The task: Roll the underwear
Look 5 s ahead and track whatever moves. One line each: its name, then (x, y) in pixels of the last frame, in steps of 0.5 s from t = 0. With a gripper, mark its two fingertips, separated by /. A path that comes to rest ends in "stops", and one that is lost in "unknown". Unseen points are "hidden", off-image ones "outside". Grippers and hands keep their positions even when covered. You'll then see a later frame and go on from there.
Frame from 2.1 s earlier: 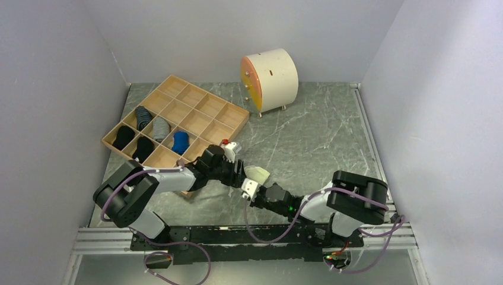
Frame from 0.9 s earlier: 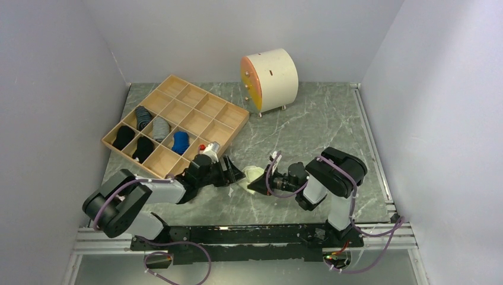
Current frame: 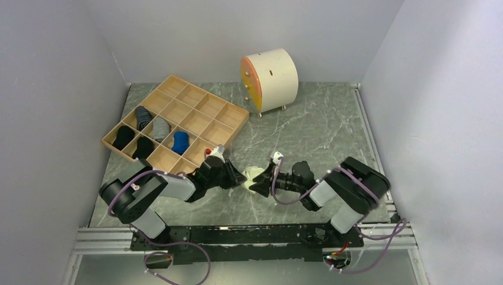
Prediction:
robot's left gripper: (243, 180)/(246, 178) (243, 180)/(246, 178) (243, 179)/(246, 178) (242, 179)/(246, 178) (237, 178)/(252, 172) (230, 181)/(244, 177) (243, 179)/(256, 176) (251, 174)/(258, 172) (251, 174)/(253, 173) stops
robot's right gripper: (248, 187)/(251, 180) (244, 191)/(250, 177) (248, 189)/(252, 181) (244, 190)/(249, 180) (247, 186)/(248, 184) (254, 181)/(255, 181) (257, 184)/(258, 184) (255, 184)/(258, 182) (255, 181)/(265, 175) (248, 181)/(259, 171) (252, 187)/(260, 179)

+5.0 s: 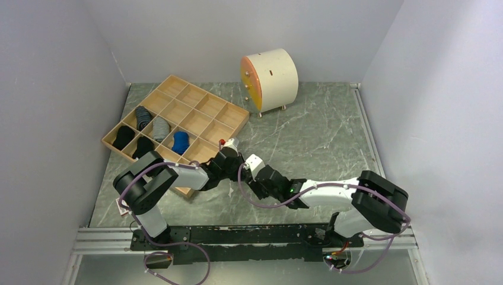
robot's left gripper: (251, 174)/(253, 174) (245, 174)/(255, 172) (244, 177)/(254, 173) (248, 177)/(253, 176) (248, 177)/(253, 176) (248, 177)/(253, 176) (247, 177)/(253, 175) (239, 177)/(252, 173) (248, 177)/(256, 175) stops

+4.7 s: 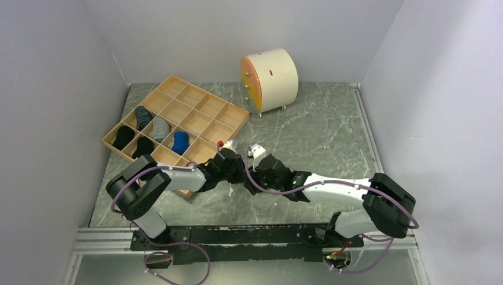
robot's left gripper: (249, 177)/(252, 176) (248, 177)/(251, 176) (242, 178)/(253, 175) (242, 178)/(253, 175) (249, 176)/(254, 175) (249, 176)/(254, 175) (249, 176)/(254, 175) (249, 176)/(254, 175) (247, 177)/(259, 173) (253, 179)/(264, 175) (259, 179)/(264, 178)
robot's right gripper: (245, 184)/(254, 177) (250, 185)/(255, 181) (252, 183)/(253, 182) (256, 183)/(257, 182) (255, 179)/(261, 177) (249, 175)/(256, 170) (254, 179)/(262, 173) (255, 183)/(259, 180) (258, 182)/(260, 181) (264, 181)/(266, 181) (267, 180)/(273, 180)

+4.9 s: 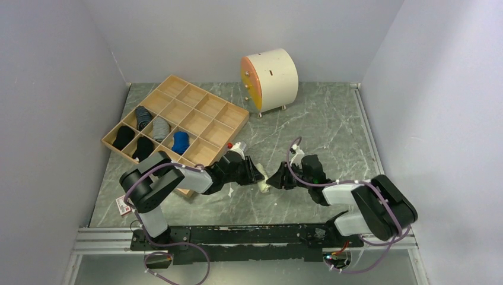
pale yellow underwear: (263, 178) (263, 178) (263, 178) (265, 177) (266, 176) (262, 178) (230, 155) (187, 146) (163, 150) (164, 159) (164, 161)
robot's left gripper: (259, 179)/(264, 178) (259, 179)/(264, 177) (258, 177)/(268, 175) (263, 175)/(272, 173) (268, 175)/(268, 174) (266, 178)/(267, 178) (233, 150)/(234, 149) (172, 135)/(172, 135) (165, 149)/(166, 149) (163, 157)/(163, 157) (167, 158)/(167, 158)
robot's right gripper: (267, 181)/(272, 180) (260, 181)/(267, 178) (264, 181)/(266, 180) (267, 180)/(270, 179) (267, 179)/(276, 177) (278, 170)/(290, 170) (274, 170)/(286, 170) (271, 170)/(282, 168) (269, 174)/(280, 170) stops

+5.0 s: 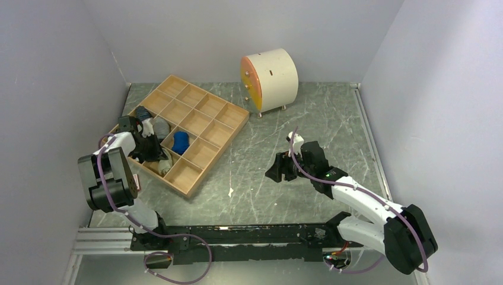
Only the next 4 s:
robot's left gripper: (166, 159)/(167, 159) (161, 161)/(166, 159) (156, 158)/(168, 154) (159, 152)/(168, 149) (160, 152)/(171, 148) (148, 120)/(168, 115) (207, 112)/(227, 119) (201, 118)/(224, 126) (175, 125)/(198, 126)
robot's right gripper: (266, 173)/(277, 170) (265, 174)/(276, 171) (265, 172)/(275, 169) (263, 171)/(274, 168) (263, 171)/(273, 167) (271, 149)/(288, 145) (281, 126)/(304, 123) (297, 111)/(319, 111) (297, 118)/(319, 119)

